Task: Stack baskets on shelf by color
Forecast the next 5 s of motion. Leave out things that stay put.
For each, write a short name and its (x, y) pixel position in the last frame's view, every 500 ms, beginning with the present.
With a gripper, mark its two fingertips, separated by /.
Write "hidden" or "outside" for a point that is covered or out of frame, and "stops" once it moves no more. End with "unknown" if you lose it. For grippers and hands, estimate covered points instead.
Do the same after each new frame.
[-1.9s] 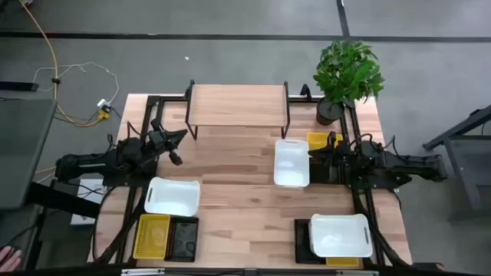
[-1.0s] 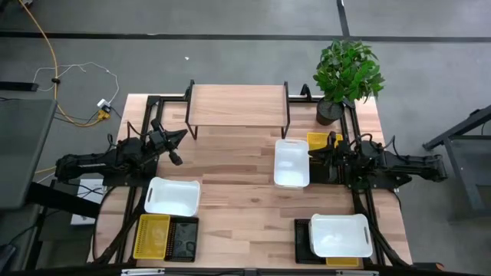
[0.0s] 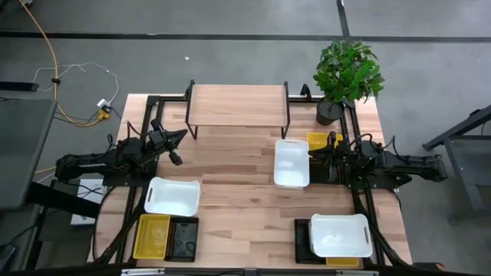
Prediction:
robot's left gripper: (188, 131)/(188, 131) (188, 131)/(188, 131) (188, 131)/(188, 131) (188, 131)/(188, 131) (188, 131)/(188, 131) (193, 144)/(193, 144) (193, 147)/(193, 151) (193, 164)/(192, 176) (184, 172)/(181, 184) (182, 175)/(179, 186) (180, 177)/(179, 183)

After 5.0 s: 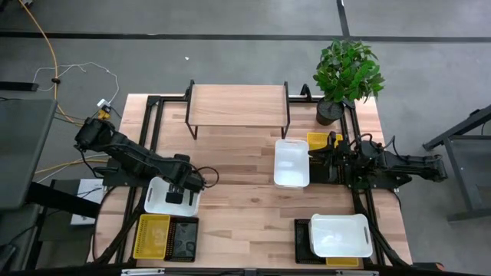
white plastic basket: (173, 197) (183, 186) (243, 168) (271, 160) (279, 160) (287, 160) (289, 163) (288, 169) (286, 174) stops
white plastic basket: (292, 163) (292, 163) (292, 163) (292, 163) (292, 163) (292, 163) (290, 167) (287, 173) (284, 179) stops
robot's left gripper: (180, 177)/(179, 183) (190, 163)/(190, 163) (242, 139)/(242, 139) (277, 147)/(277, 147) (275, 144)/(275, 144) (281, 145)/(281, 145) (288, 156)/(288, 156) (288, 159)/(288, 159) (279, 160)/(279, 160) (274, 164)/(274, 164) (274, 156)/(274, 156)

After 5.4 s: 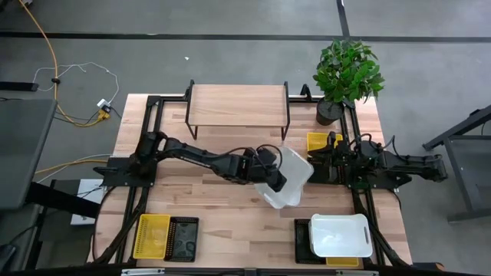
robot's left gripper: (275, 163)/(275, 163) (274, 165)/(275, 166) (273, 166)/(277, 172) (271, 154)/(276, 163) (251, 156)/(254, 168) (224, 156)/(224, 167) (217, 155)/(216, 167) stops
robot's right gripper: (308, 153)/(308, 153) (308, 153)/(308, 153) (308, 153)/(308, 153) (307, 153)/(307, 153) (307, 153)/(307, 153) (307, 153)/(307, 153) (314, 145)/(314, 145) (320, 135)/(320, 133) (300, 166)/(299, 155) (295, 193)/(293, 182) (299, 195)/(296, 184)

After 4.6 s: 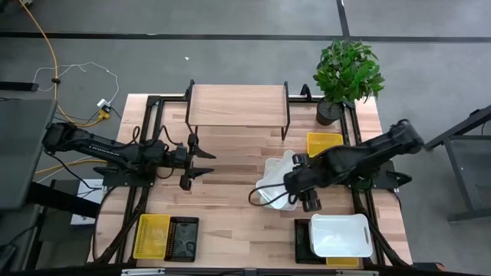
white plastic basket: (285, 179) (285, 179) (291, 176) (276, 180) (272, 179) (279, 179) stops
robot's right gripper: (297, 194)/(295, 182) (299, 195)/(296, 184) (299, 187)/(298, 187) (278, 197)/(278, 197) (286, 192)/(286, 192) (296, 191)/(296, 191) (296, 182)/(296, 182) (299, 182)/(299, 182) (299, 185)/(299, 185) stops

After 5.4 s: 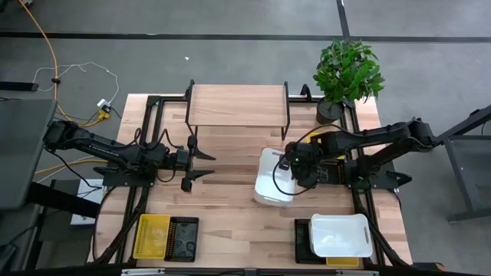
white plastic basket: (275, 176) (271, 172) (269, 168) (269, 170) (270, 172) stops
robot's right gripper: (293, 180)/(293, 180) (288, 180)/(288, 180) (284, 174)/(284, 174) (284, 173)/(284, 173) (287, 176)/(287, 176) (289, 174)/(286, 172) (286, 176)/(282, 172) (272, 186)/(269, 180) (271, 190)/(269, 184) (271, 194)/(271, 183) (270, 200)/(270, 189)

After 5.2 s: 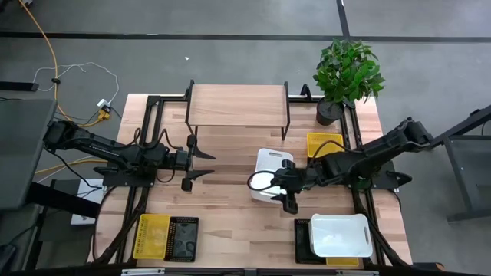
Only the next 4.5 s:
robot's right gripper: (271, 198)/(271, 187) (273, 200)/(273, 188) (274, 200)/(274, 192) (274, 194)/(274, 194) (275, 190)/(275, 190) (279, 184)/(279, 184) (273, 188)/(273, 188) (272, 190)/(272, 190) (271, 191)/(272, 186) (278, 197)/(279, 184)

